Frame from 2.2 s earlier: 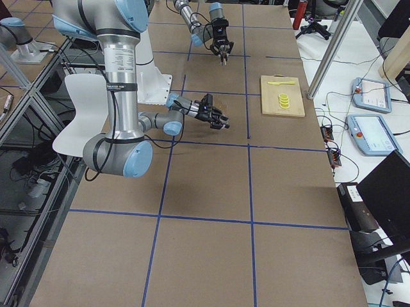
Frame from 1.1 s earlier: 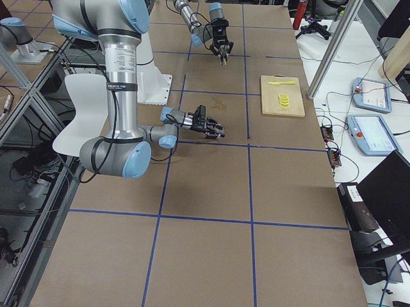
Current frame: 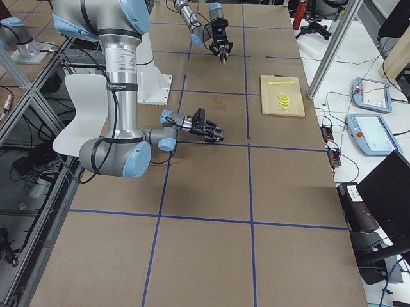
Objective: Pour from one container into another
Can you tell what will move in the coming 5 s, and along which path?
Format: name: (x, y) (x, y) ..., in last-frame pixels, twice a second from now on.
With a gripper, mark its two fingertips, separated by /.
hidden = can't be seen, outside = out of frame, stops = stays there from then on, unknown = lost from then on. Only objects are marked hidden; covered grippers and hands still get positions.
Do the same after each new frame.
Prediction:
steel double-cone jigger: (224, 56) (224, 56) (223, 55) (223, 55) (223, 54) (222, 54) (223, 52) (223, 50) (225, 43) (230, 31) (235, 22)
robot's left gripper: (225, 62)/(222, 63) (225, 62)/(222, 63) (225, 62)/(221, 63) (225, 62)/(221, 62) (225, 62)/(221, 62) (225, 61)/(221, 61) (225, 61)/(221, 61) (225, 59)/(221, 60) (228, 50)/(224, 50) (232, 39)/(229, 39) (239, 26)/(237, 27)
robot's right gripper: (224, 133)/(224, 139) (222, 129)/(222, 140) (223, 118)/(224, 130) (230, 108)/(231, 120) (247, 120)/(250, 133) (252, 139)/(258, 153) (234, 165)/(240, 183) (213, 186)/(216, 207) (212, 188)/(213, 209) (210, 189)/(212, 210) (209, 191)/(210, 212)

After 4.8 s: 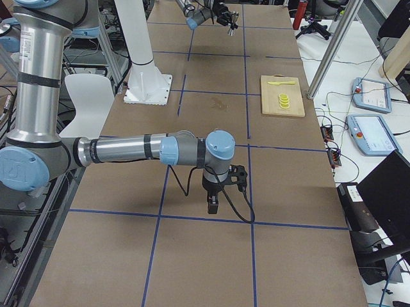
steel double-cone jigger: (233, 24) (239, 17) (243, 13) (240, 15) (238, 19) (237, 23) (235, 25) (233, 28) (229, 33) (225, 37) (223, 39)
robot's left gripper: (236, 30)/(233, 31) (246, 19)/(244, 20) (248, 14)/(247, 15) (246, 17)/(245, 18) (242, 23)/(241, 25) (240, 26)/(240, 28) (238, 30)/(238, 31) (237, 30)/(237, 31) (232, 36)/(231, 37) (228, 40)/(227, 42) (226, 42)/(226, 44)

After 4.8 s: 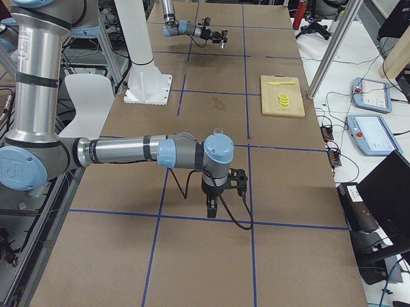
steel double-cone jigger: (224, 39) (223, 39) (221, 39) (220, 40) (217, 43) (216, 44) stops
robot's left gripper: (226, 42)/(226, 44) (226, 41)/(226, 42) (226, 40)/(226, 42) (223, 43)/(223, 45) (220, 46)/(220, 47) (219, 47)/(219, 48) stops

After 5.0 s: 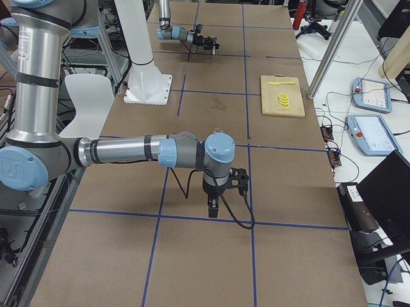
robot's left gripper: (218, 48)/(218, 50) (219, 47)/(218, 50) (218, 47)/(217, 50) (218, 44)/(216, 51) (217, 42)/(215, 49) (213, 43)/(211, 50) (211, 40)/(209, 46) (211, 34)/(209, 39) (209, 26)/(207, 32) (202, 28)/(198, 35) (201, 28)/(196, 34)

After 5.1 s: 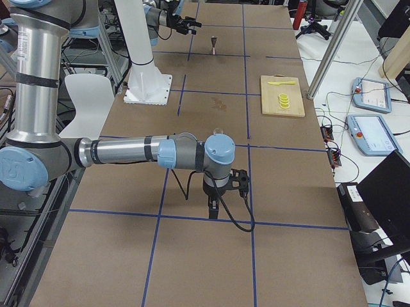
robot's left gripper: (201, 28)/(196, 35) (202, 29)/(197, 36) (201, 30)/(196, 36) (211, 22)/(209, 26) (224, 7)/(224, 14) outside/(230, 11) (224, 5)/(224, 18) (207, 23)/(203, 31) (202, 24)/(198, 29) (212, 15)/(210, 20) outside/(223, 9)

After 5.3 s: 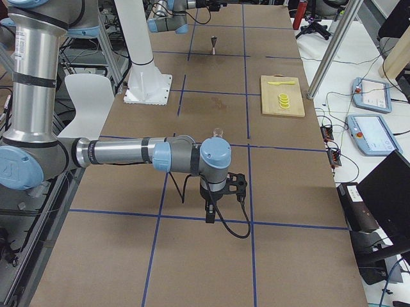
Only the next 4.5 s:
robot's left gripper: outside/(226, 6) outside/(224, 8) (218, 9)/(216, 10) (221, 3)/(214, 4) outside/(229, 6) outside outside outside/(231, 2) stops

